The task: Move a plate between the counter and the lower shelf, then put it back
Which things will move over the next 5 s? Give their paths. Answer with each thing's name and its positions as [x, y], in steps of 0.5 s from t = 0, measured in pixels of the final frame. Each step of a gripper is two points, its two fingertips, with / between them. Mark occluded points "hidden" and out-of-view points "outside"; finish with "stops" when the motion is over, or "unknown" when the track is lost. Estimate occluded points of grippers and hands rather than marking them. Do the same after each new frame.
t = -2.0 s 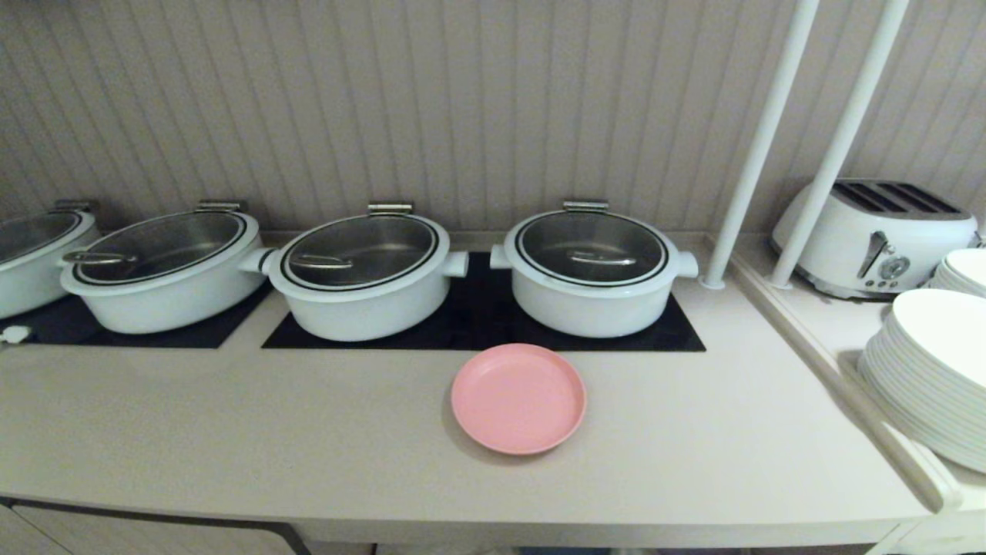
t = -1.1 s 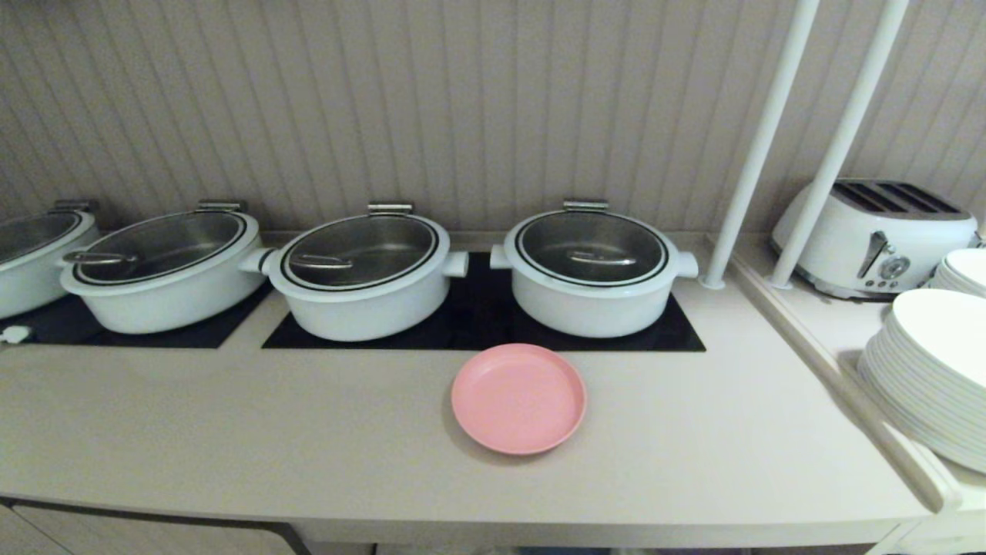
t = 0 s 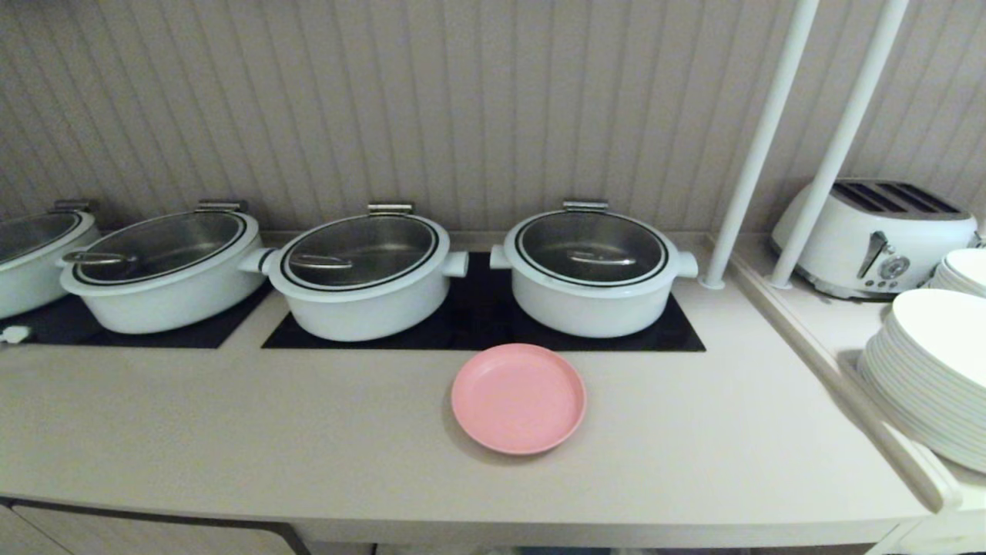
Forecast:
robot's right gripper: outside outside [891, 337]/[893, 335] [780, 369]/[781, 367] [652, 366]/[654, 365] [607, 398]/[610, 397] [582, 414]/[584, 414] [576, 416]/[599, 414] [562, 407]/[615, 404] [555, 401]/[615, 400] [546, 395]/[607, 396]

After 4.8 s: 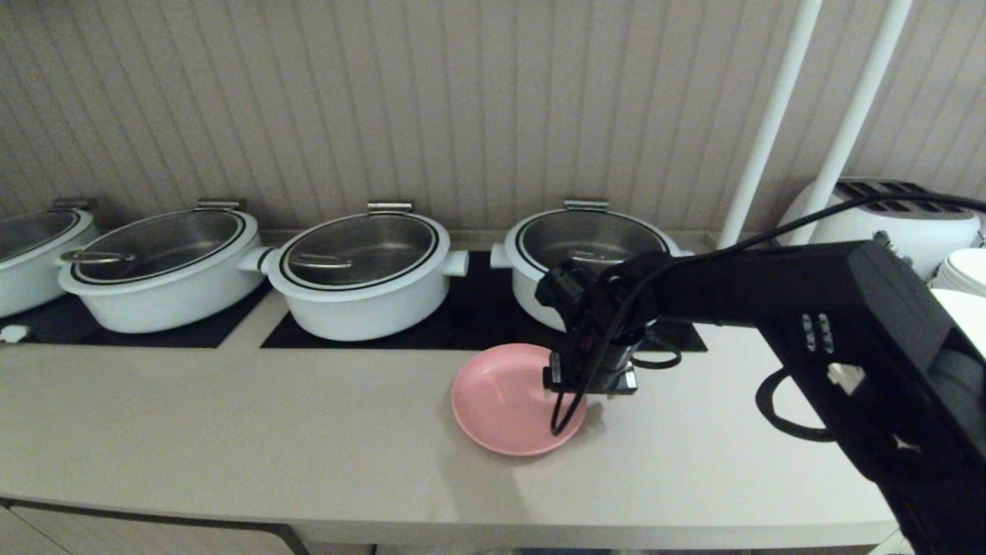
pink plate: [518, 399] [518, 399] [518, 399] [518, 399] [522, 398] [526, 397] [535, 395] [560, 390] [586, 384] [619, 377] [662, 409]
robot's right gripper: [550, 396]/[611, 397] [546, 398]/[608, 399] [547, 401]/[610, 401] [548, 402]/[610, 403] [570, 404]/[588, 404] [581, 400]/[587, 400] [596, 385]/[600, 385] [616, 376]/[620, 376] [650, 372]/[654, 372] [683, 369]/[687, 370] [717, 391]/[722, 392]

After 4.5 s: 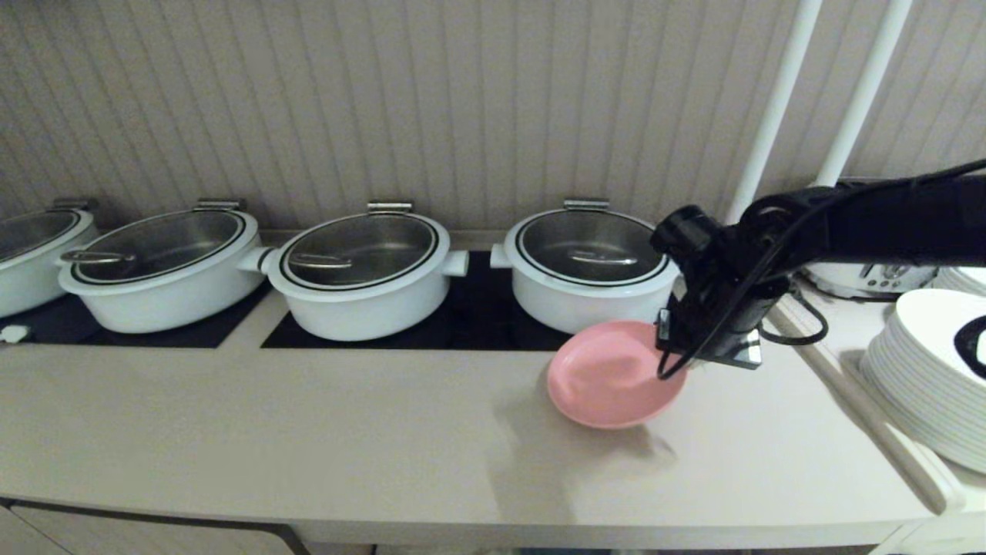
pink plate: [616, 375] [659, 407] [701, 439] [742, 471] [760, 498] [777, 526] [791, 551] [788, 553] stops
robot's right gripper: [681, 368]/[685, 369] [714, 390]/[719, 391] [769, 413]/[774, 414] [839, 470]/[846, 472] outside outside outside outside outside outside outside

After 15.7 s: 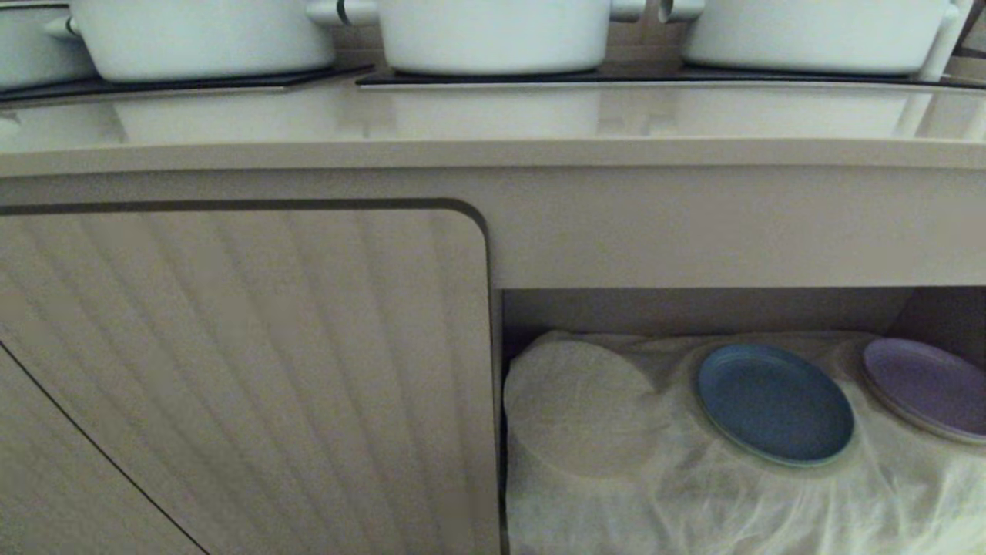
pink plate: hidden hidden [744, 553] [712, 548] [681, 517] [651, 475] [625, 436] [603, 406] [600, 410] [597, 407] [594, 405]
robot's right gripper: outside outside outside outside [774, 549]/[780, 551] [731, 481]/[736, 483] [698, 449]/[702, 451] [669, 418]/[672, 420] [663, 425]/[667, 427] [655, 419]/[658, 421] [655, 422]/[658, 424]

